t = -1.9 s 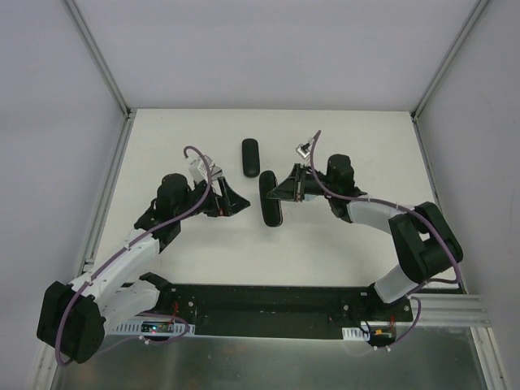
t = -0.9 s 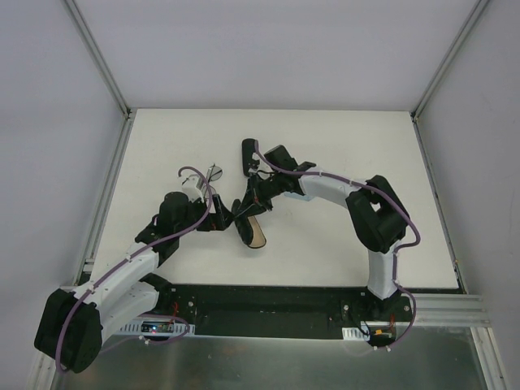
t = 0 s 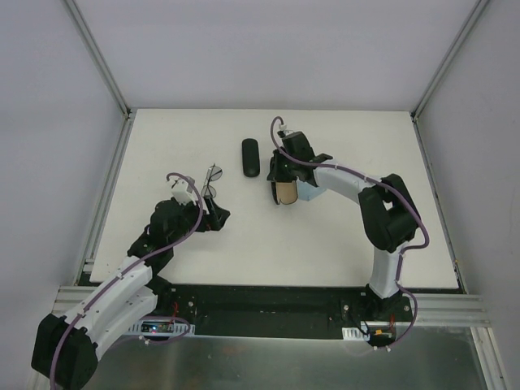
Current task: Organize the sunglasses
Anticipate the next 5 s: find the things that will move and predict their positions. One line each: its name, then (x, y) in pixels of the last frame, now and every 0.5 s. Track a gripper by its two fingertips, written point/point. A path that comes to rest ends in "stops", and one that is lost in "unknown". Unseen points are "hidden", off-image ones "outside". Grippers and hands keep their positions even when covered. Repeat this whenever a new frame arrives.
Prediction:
black glasses case with tan lining: (284, 182) (275, 190) (259, 194) (252, 195) stops
robot's left gripper: (207, 210)/(228, 211) (202, 215)/(225, 214) (201, 213)/(225, 212) (201, 213)/(225, 212) (211, 212)/(233, 213) (224, 216)/(244, 221) (226, 217)/(245, 223) (226, 217)/(245, 223) (226, 217)/(245, 223) (235, 221)/(254, 229) (265, 194)/(283, 202)
robot's right gripper: (270, 178)/(271, 178) (262, 186)/(263, 186) (247, 184)/(251, 186) (256, 179)/(267, 181) (296, 184)/(307, 182) (309, 190)/(318, 189) (309, 190)/(315, 189) (310, 191)/(315, 191) (310, 191)/(313, 191) (314, 198)/(315, 198) (325, 221)/(327, 220)

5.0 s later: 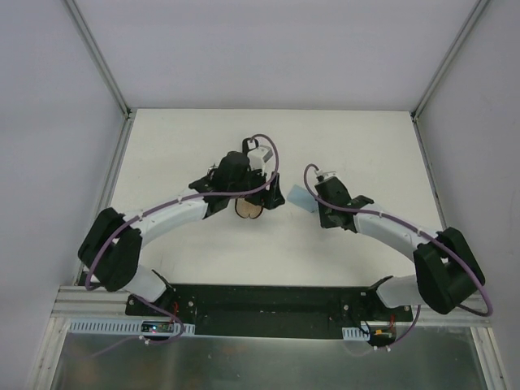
robot's left gripper: (266, 193)/(284, 201) (283, 188)/(297, 192) (290, 185)/(300, 188) (295, 189)/(296, 189) (281, 196)/(282, 196) stops
robot's right gripper: (325, 221)/(328, 220) (342, 217)/(347, 217) (343, 214)/(348, 214) (341, 214)/(346, 214) (330, 215)/(338, 216) (314, 196)/(315, 196) (308, 201)/(308, 201) (307, 202)/(307, 202) (317, 205)/(317, 205) (316, 203)/(316, 203) (318, 200)/(321, 200)

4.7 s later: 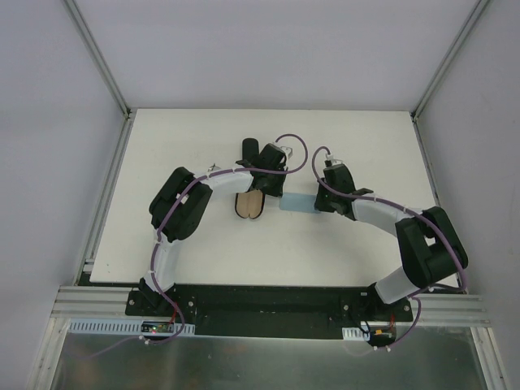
light blue cleaning cloth: (300, 203) (300, 203) (300, 203) (300, 203) (300, 205) (303, 204) (306, 204) (309, 205) (311, 203) (315, 201) (318, 199)
robot's left gripper: (282, 195)/(283, 195) (282, 195)/(282, 195) (281, 195)/(282, 195) (281, 195)/(282, 195) (281, 195)/(281, 195) (285, 193)/(285, 194) (286, 190)/(286, 190) (294, 191)/(294, 191) (297, 190)/(298, 190) (304, 181)/(304, 182) (301, 183)/(309, 186)
robot's right gripper: (316, 204)/(316, 204) (318, 197)/(322, 198) (317, 195)/(323, 195) (319, 194)/(319, 194) (321, 199)/(321, 199) (322, 196)/(322, 196) (323, 201)/(323, 201) (331, 203)/(331, 203) (334, 200)/(334, 200) (338, 198)/(338, 198) (340, 200)/(340, 200)

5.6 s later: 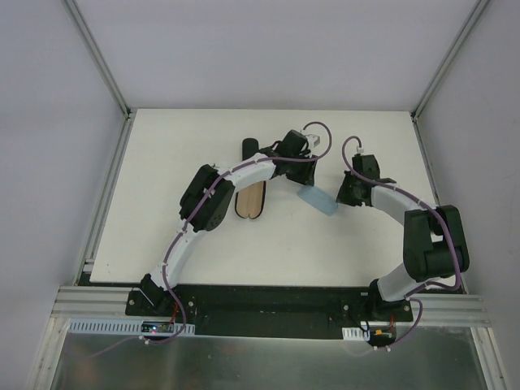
light blue cleaning cloth: (318, 200) (317, 199) (311, 201) (295, 202) (273, 199) (254, 196) (252, 194) (255, 194) (256, 196) (260, 196) (263, 197)
robot's left gripper: (306, 181)/(314, 184) (310, 183)/(311, 183) (304, 187)/(305, 188) (294, 179)/(295, 179) (265, 180)/(266, 180) (253, 176)/(253, 176) (253, 178)/(254, 178) (259, 178)/(259, 178) (261, 179)/(261, 179) (267, 178)/(267, 178) (270, 178)/(271, 178)
robot's right gripper: (338, 199)/(338, 199) (338, 199)/(338, 199) (331, 198)/(331, 198) (313, 203)/(313, 203) (287, 202)/(287, 202) (260, 201)/(260, 201) (254, 199)/(254, 199) (255, 199)/(255, 199) (261, 205)/(261, 205) (270, 210)/(270, 210) (276, 209)/(276, 209)

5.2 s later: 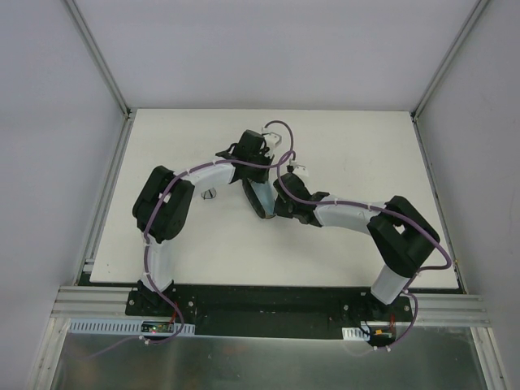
wire-frame sunglasses: (212, 181) (212, 181) (212, 181) (212, 181) (212, 181) (212, 181) (212, 182) (214, 182) (217, 181) (228, 168) (252, 159)
robot's left gripper: (268, 178)/(269, 178) (261, 177)/(265, 179) (259, 172)/(269, 177) (248, 157)/(261, 162) (210, 166)/(221, 167) (203, 174)/(212, 174) (208, 178)/(211, 178) (211, 179)/(212, 179) (215, 180)/(216, 180) (224, 167)/(224, 167) (252, 153)/(253, 153)

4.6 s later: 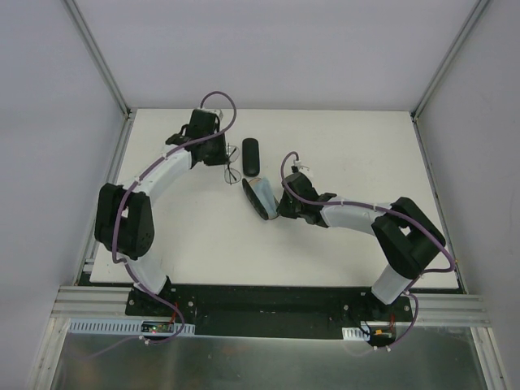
wire-frame sunglasses: (232, 164) (257, 159) (266, 180) (266, 184) (266, 193) (265, 193) (267, 193) stops
robot's left gripper: (230, 162)/(230, 161) (255, 155)/(255, 155) (263, 177)/(263, 177) (264, 181)/(265, 181) (265, 191)/(266, 190) (261, 192)/(267, 189) (260, 180)/(272, 176) (240, 174)/(261, 165) (235, 199)/(250, 191) (247, 198)/(258, 190) (247, 205)/(260, 193)

